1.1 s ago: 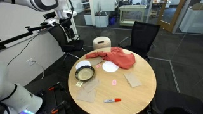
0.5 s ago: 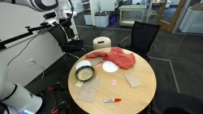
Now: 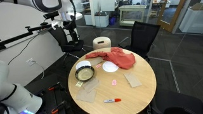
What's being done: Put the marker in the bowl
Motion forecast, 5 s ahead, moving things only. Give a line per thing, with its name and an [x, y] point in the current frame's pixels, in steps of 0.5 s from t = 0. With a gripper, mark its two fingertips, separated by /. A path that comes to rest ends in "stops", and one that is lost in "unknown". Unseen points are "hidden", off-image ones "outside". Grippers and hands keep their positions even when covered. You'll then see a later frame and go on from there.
gripper: [78, 46]/[75, 41] [85, 59]/[84, 52] [90, 77]/[90, 67] [90, 81]/[90, 70] [94, 90]/[95, 78] [103, 99]/[103, 88] [108, 104]/[108, 93] [111, 107]/[111, 95] [112, 107]/[112, 95] [113, 105]/[113, 98] [114, 103]/[114, 101]

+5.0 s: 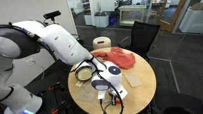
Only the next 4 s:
marker with red cap: [113, 102] [108, 92] [103, 83] [97, 75] [87, 68] [84, 69] [86, 72] [84, 74] [84, 74]
gripper: [114, 103]/[114, 101] [115, 99]/[115, 96] [110, 86]/[109, 84] [97, 75]/[97, 73] [88, 68]/[87, 67] [85, 69]/[84, 68] [87, 72]/[86, 71] [90, 72]/[87, 69] [91, 72]/[86, 67]

